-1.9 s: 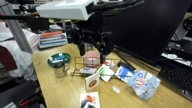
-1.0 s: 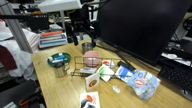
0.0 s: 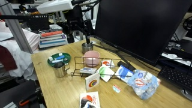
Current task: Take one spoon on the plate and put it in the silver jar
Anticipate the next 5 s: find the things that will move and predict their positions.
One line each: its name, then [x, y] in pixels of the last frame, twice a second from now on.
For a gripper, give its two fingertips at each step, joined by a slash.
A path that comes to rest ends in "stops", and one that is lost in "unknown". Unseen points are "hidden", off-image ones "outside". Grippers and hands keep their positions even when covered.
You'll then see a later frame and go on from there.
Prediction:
gripper: [89, 43]/[74, 43] [75, 44]/[65, 43] [75, 44]/[65, 43] [72, 47]/[62, 44] [68, 51]/[61, 46] [68, 51]/[61, 46] [66, 56]/[60, 50] [65, 56]/[60, 51] [64, 58]/[60, 53] [63, 61]/[61, 54] [64, 63]/[63, 56]

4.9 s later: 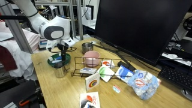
spoon with light blue handle: [59, 61] [59, 61] [59, 61] [59, 61] [59, 60] [58, 54] [61, 53] [61, 51] [63, 49] [65, 49] [67, 51]
gripper: [64, 62]/[63, 56] [63, 63]/[63, 57] [63, 62]/[63, 58] [63, 61]/[63, 59] [63, 60]/[63, 58] [61, 54]/[61, 52] [64, 53]/[64, 51] [64, 50]/[64, 48] [66, 47]/[67, 44] [67, 50]/[69, 47] [69, 51]/[72, 48]

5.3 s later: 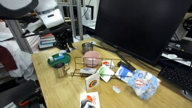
spoon with light blue handle: [67, 51] [69, 54] [66, 58] [65, 60] [65, 61] [66, 64] [66, 62] [66, 60] [67, 61] [67, 62] [66, 62]
gripper: [69, 51]/[72, 48] [72, 54]/[75, 50] [68, 59]/[70, 56] [66, 61]/[69, 57] [68, 62]/[70, 59] [68, 64]/[70, 61] [68, 63]/[70, 60] [67, 60]/[69, 57] [69, 61]/[70, 57] [69, 61]/[70, 58] [67, 62]/[68, 59]

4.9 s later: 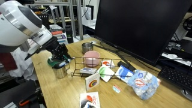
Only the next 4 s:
spoon with light blue handle: [66, 62] [64, 63] [63, 64] [62, 65] [60, 68] stops
gripper: [68, 62]/[69, 58] [65, 63]/[67, 60] [65, 63]/[67, 60] [65, 63]/[67, 60] [64, 65]/[67, 57] [63, 65]/[67, 56] [63, 65]/[67, 56] [65, 65]/[70, 55] [75, 70]/[82, 59]

